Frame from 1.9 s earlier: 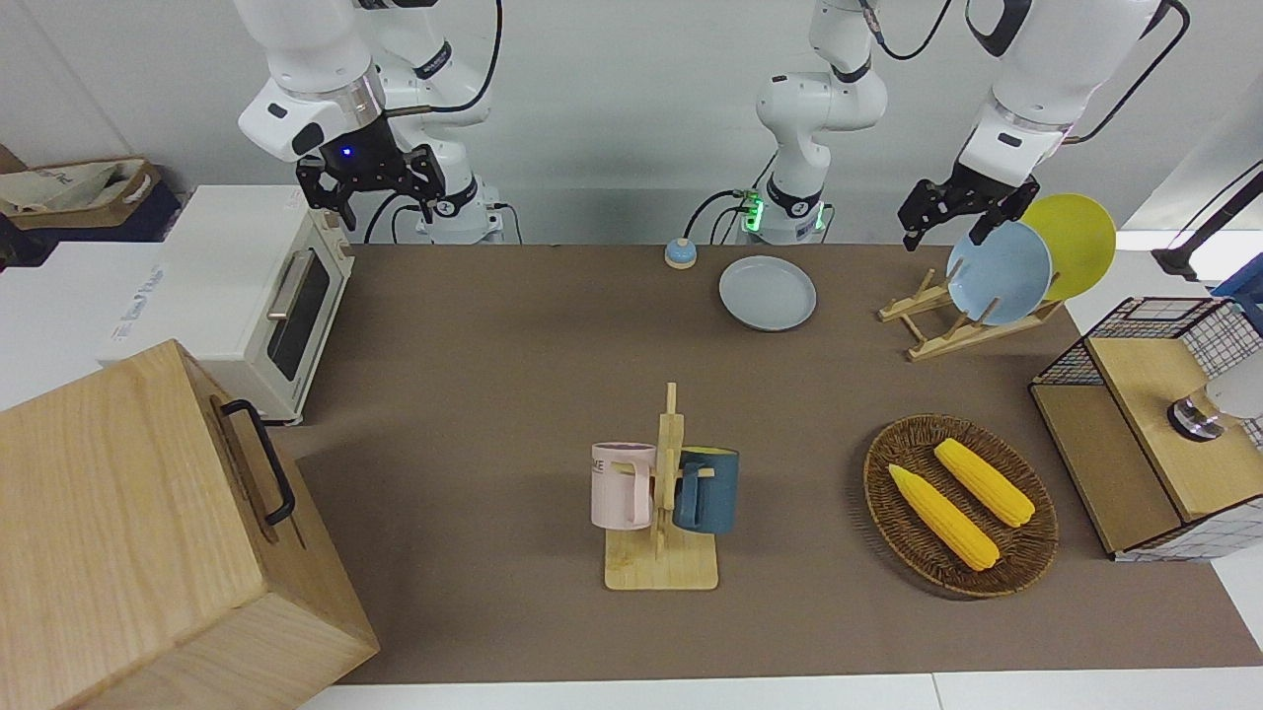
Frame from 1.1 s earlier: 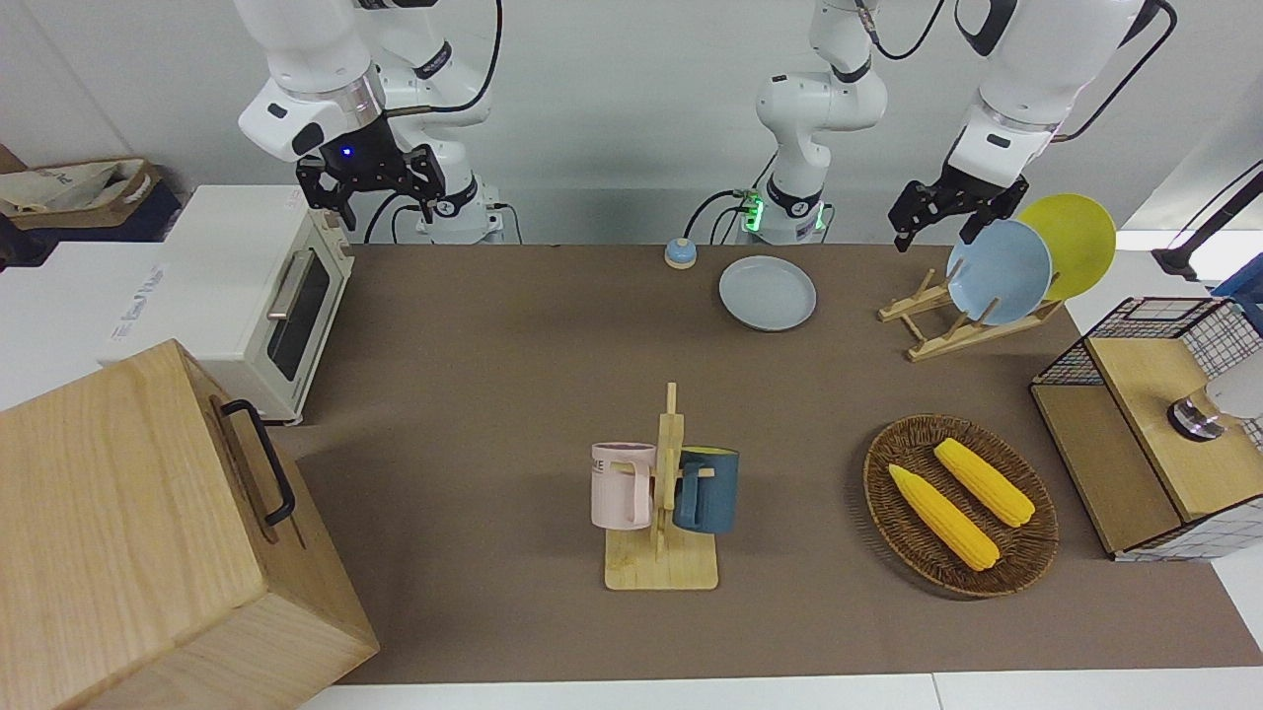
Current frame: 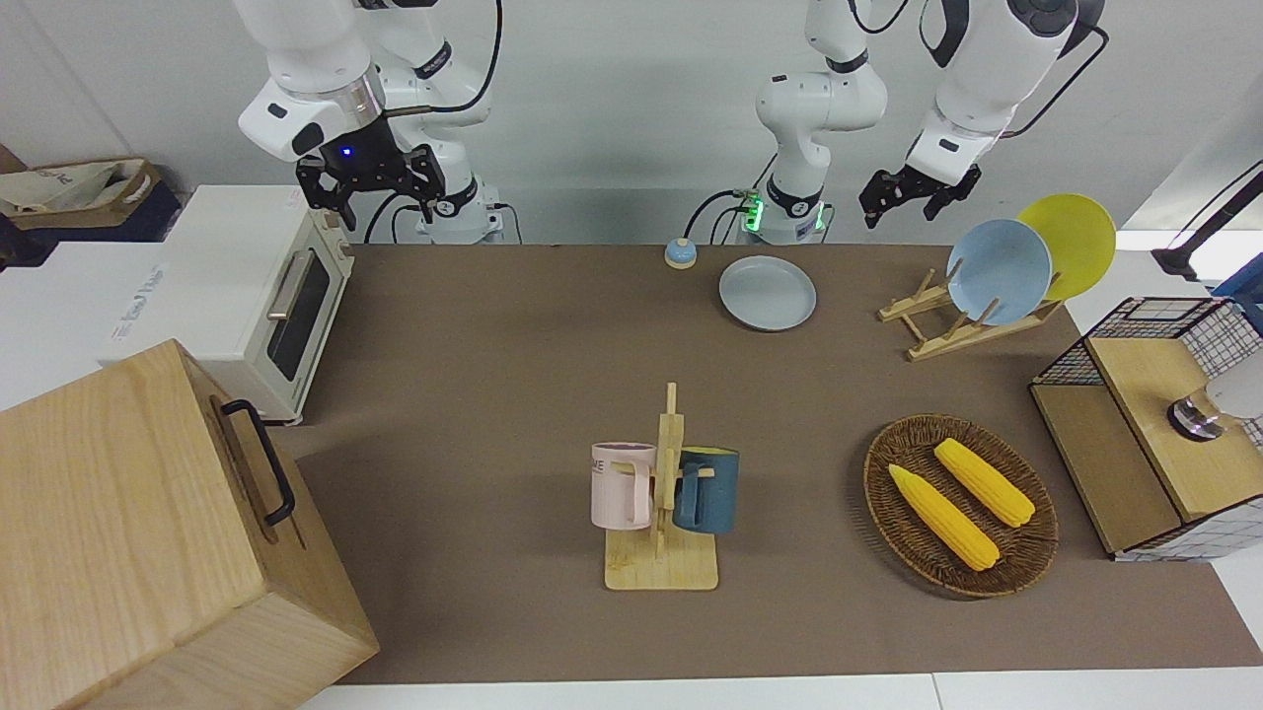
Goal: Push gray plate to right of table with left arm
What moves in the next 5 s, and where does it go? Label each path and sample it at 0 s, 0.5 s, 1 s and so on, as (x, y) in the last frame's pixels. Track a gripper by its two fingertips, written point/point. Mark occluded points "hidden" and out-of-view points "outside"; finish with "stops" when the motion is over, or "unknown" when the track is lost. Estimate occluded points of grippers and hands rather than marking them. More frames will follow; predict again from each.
right gripper: (870, 227)/(928, 219) (827, 253)/(876, 245) (822, 259)/(867, 251) (816, 265)/(859, 257) (801, 280)/(843, 272) (793, 292)/(834, 285) (796, 294)/(826, 289) (805, 294)/(811, 292) (805, 294)/(811, 292) (804, 294)/(810, 292) (791, 293)/(797, 291)

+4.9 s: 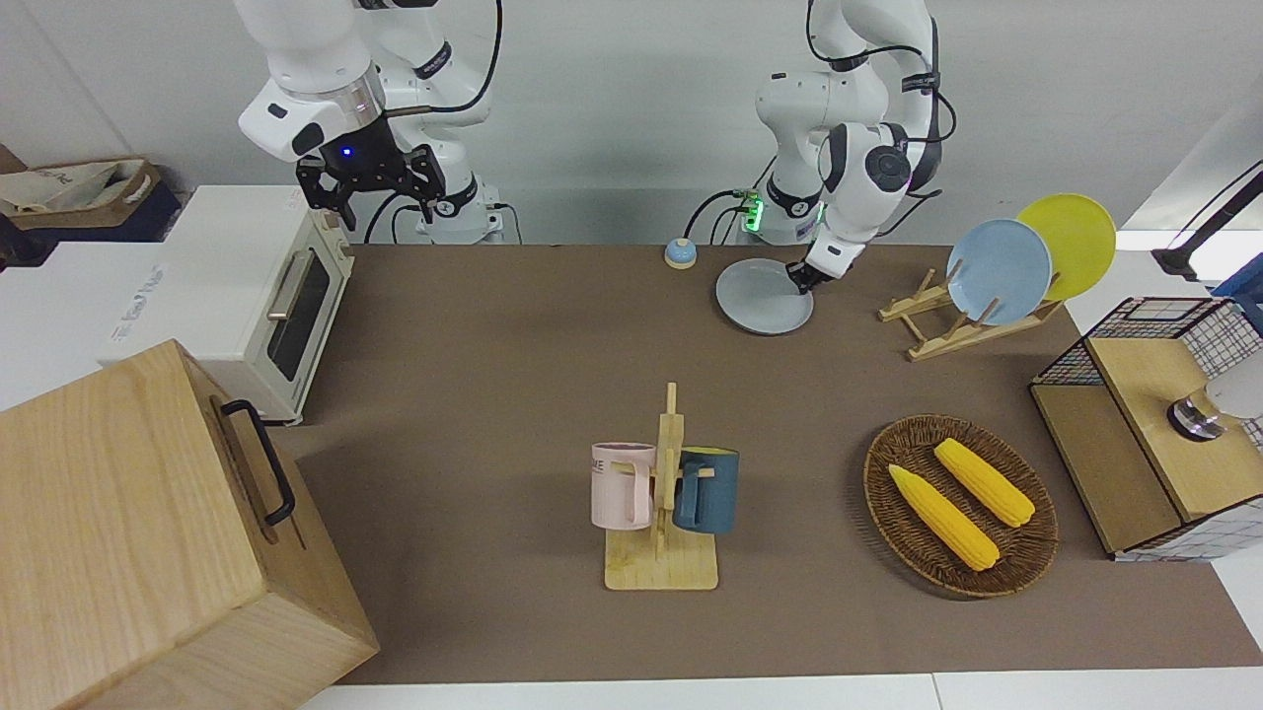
gray plate: (764, 296) (732, 298) (709, 296) (686, 294) (651, 298) (629, 303) (606, 301) (596, 297) (586, 296) (571, 292) (558, 290)
right gripper: (799, 294)/(805, 292) (768, 292)/(774, 290) (744, 290)/(750, 288) (722, 288)/(728, 286) (686, 291)/(692, 291) (664, 293)/(670, 292) (643, 289)/(649, 287) (633, 286)/(639, 284) (622, 283)/(628, 281) (607, 280)/(613, 278) (595, 278)/(601, 278)

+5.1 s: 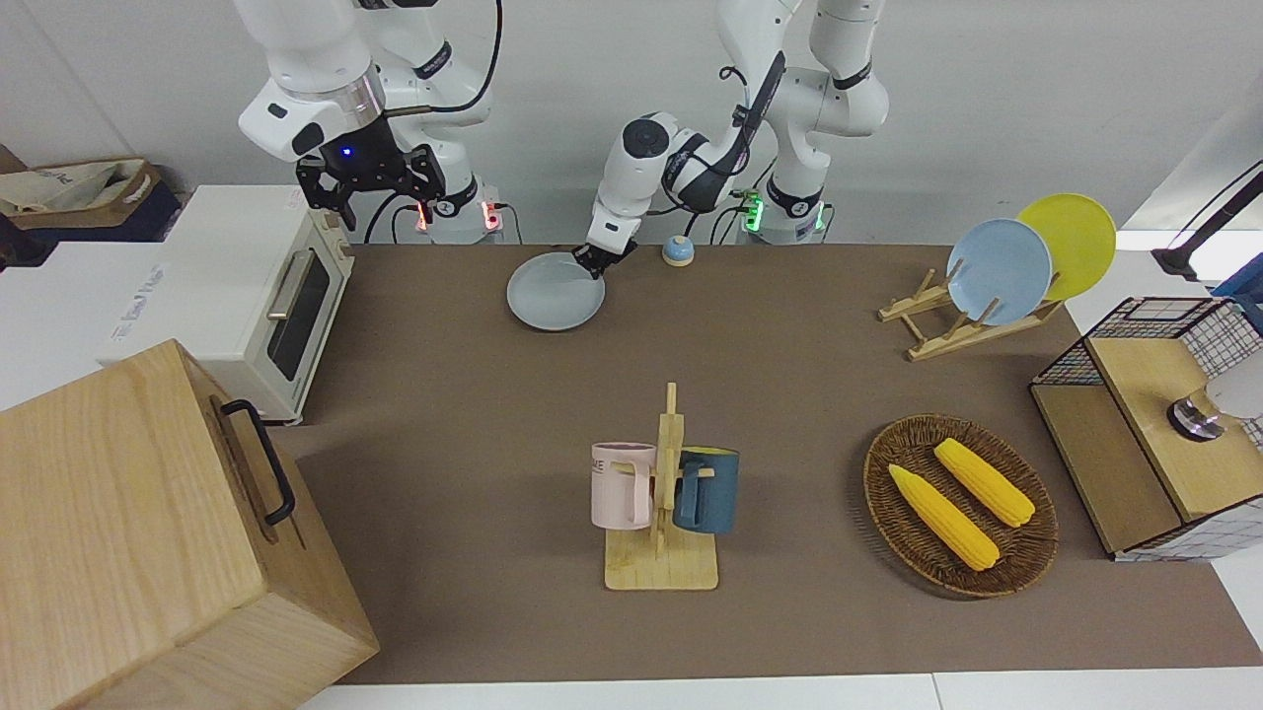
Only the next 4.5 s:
right gripper: (592, 278)/(598, 278) (590, 278)/(596, 276) (579, 279)/(614, 271) (583, 275)/(629, 267) (601, 267)/(653, 259) (632, 259)/(687, 251) (688, 247)/(747, 239) (815, 237)/(877, 231) (868, 207)/(933, 203) (879, 211)/(948, 205)

